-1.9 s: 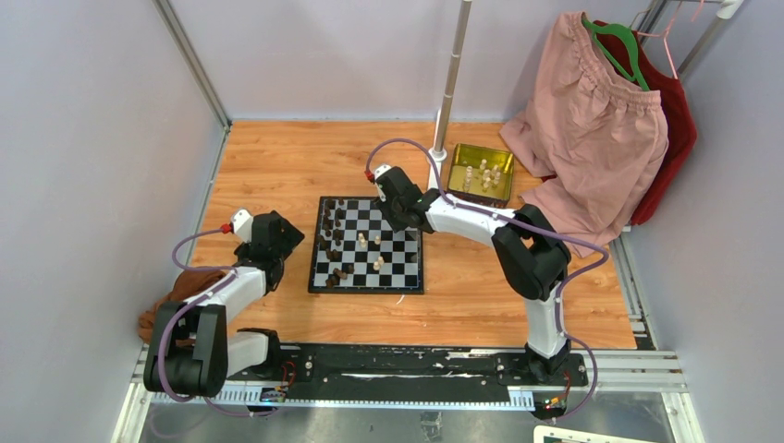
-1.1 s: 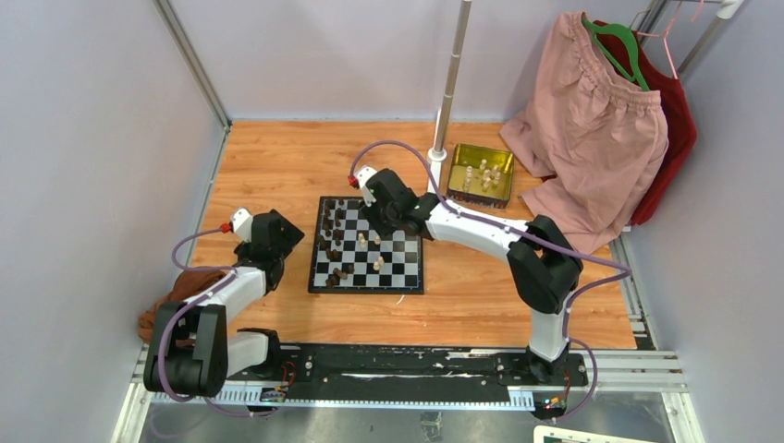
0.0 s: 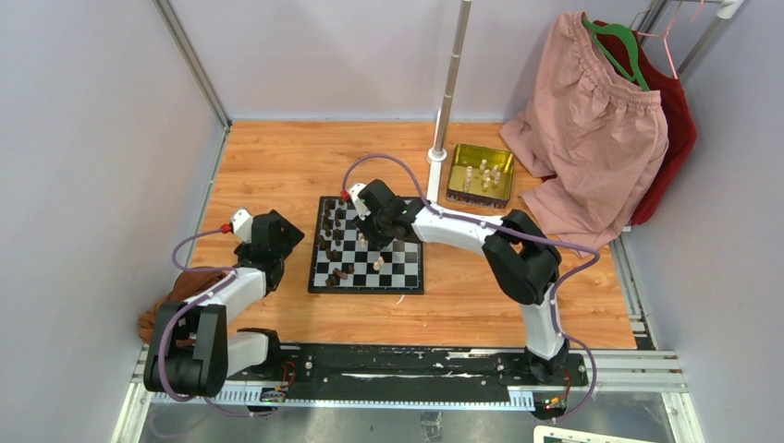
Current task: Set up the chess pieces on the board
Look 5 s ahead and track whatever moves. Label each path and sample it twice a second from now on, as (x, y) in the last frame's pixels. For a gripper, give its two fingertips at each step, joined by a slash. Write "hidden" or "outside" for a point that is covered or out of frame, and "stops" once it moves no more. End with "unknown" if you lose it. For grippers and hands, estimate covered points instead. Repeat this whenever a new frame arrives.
right gripper: (374, 245)/(382, 240) (376, 242)/(382, 239) (391, 239)/(397, 235) (396, 238)/(403, 234) (397, 236)/(403, 233) (396, 237)/(403, 233) (396, 238)/(404, 234) (392, 240)/(401, 235) (375, 243)/(384, 238) (365, 245)/(374, 240) (362, 245)/(370, 240)

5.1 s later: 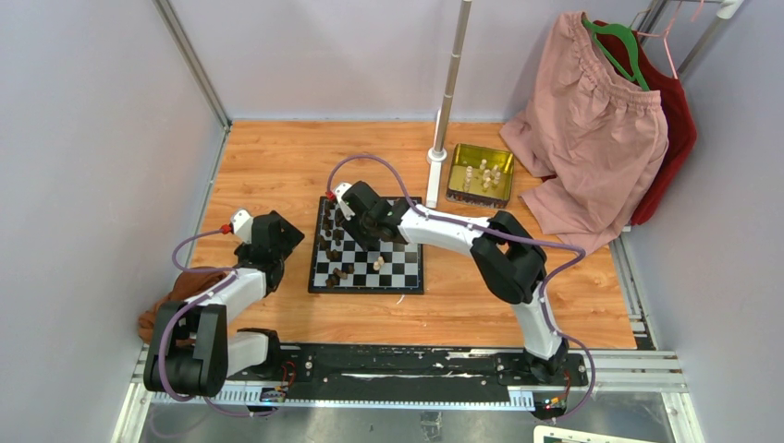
right gripper: (361, 245)/(369, 240) (363, 245)/(369, 241) (365, 245)/(371, 241) (375, 246)/(381, 242) (391, 250)/(397, 246) (395, 252)/(401, 248) (396, 249)/(403, 246) (396, 248)/(402, 245) (395, 248)/(402, 245) (395, 248)/(403, 243) (386, 244)/(394, 239)

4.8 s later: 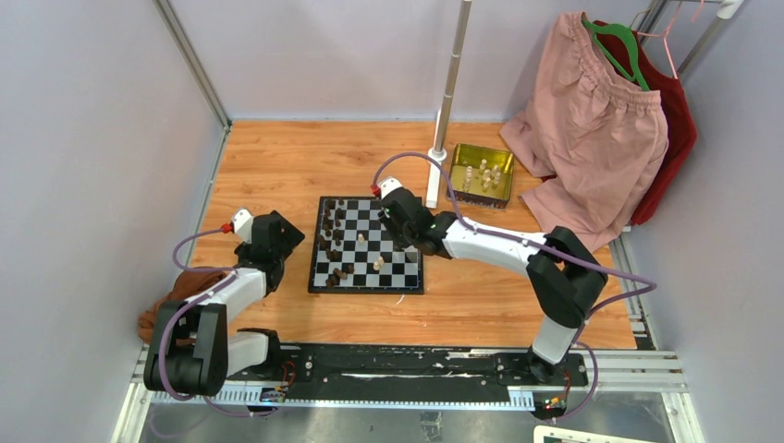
right gripper: (396, 246)/(404, 241) (366, 240)/(375, 235) (363, 240)/(371, 235) (359, 241)/(366, 236) (360, 241)/(366, 237) (364, 240)/(370, 237) (376, 244)/(382, 241) (394, 254)/(400, 251) (397, 259)/(403, 256) stops

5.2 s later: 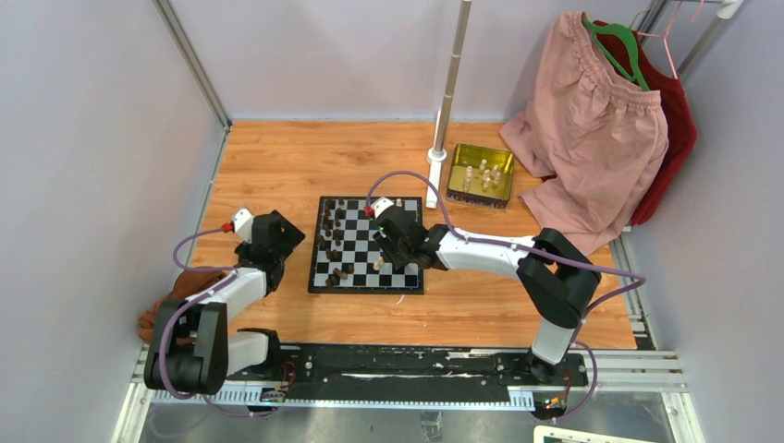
right gripper: (393, 262)/(402, 257) (393, 262)/(402, 257) (379, 270)/(387, 265) (375, 275)/(383, 270) (372, 270)/(381, 265) (372, 269)/(380, 264) (374, 270)/(380, 266) (375, 272)/(381, 268) (375, 272)/(381, 268) (376, 273)/(382, 269) (381, 275)/(387, 271)

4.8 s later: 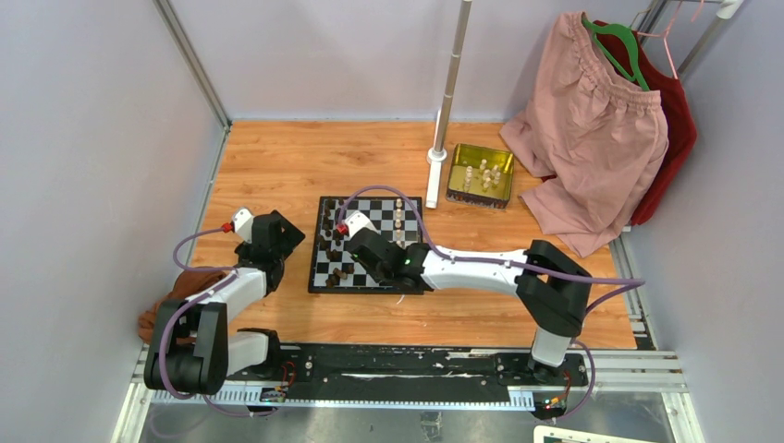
right gripper: (377, 274)/(383, 270) (387, 277)/(394, 273) (392, 276)/(398, 273) (395, 275)/(401, 271) (395, 274)/(402, 269) (393, 273)/(401, 268) (379, 276)/(388, 271) (377, 272)/(385, 267) (377, 266)/(385, 261) (381, 268)/(387, 264) (388, 275)/(394, 271)

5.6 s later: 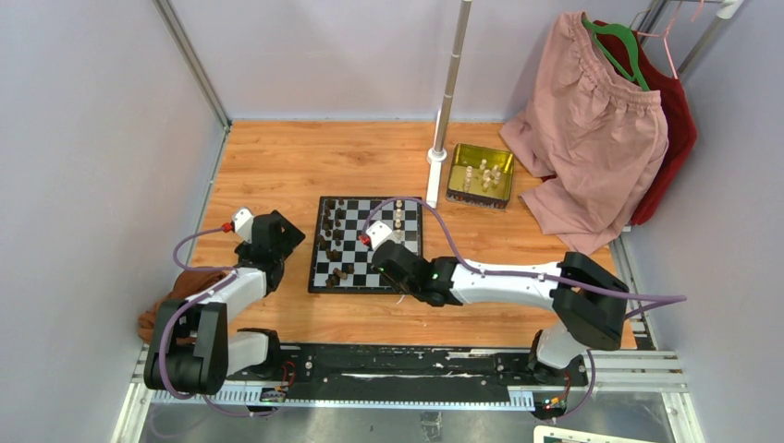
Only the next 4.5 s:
right gripper: (396, 283)/(402, 279) (398, 285)/(404, 281) (398, 285)/(404, 281) (398, 285)/(404, 281) (397, 287)/(405, 283) (412, 255)/(422, 251) (437, 206)/(448, 204) (448, 196)/(458, 194) (459, 185)/(469, 185) (464, 180)/(474, 180)

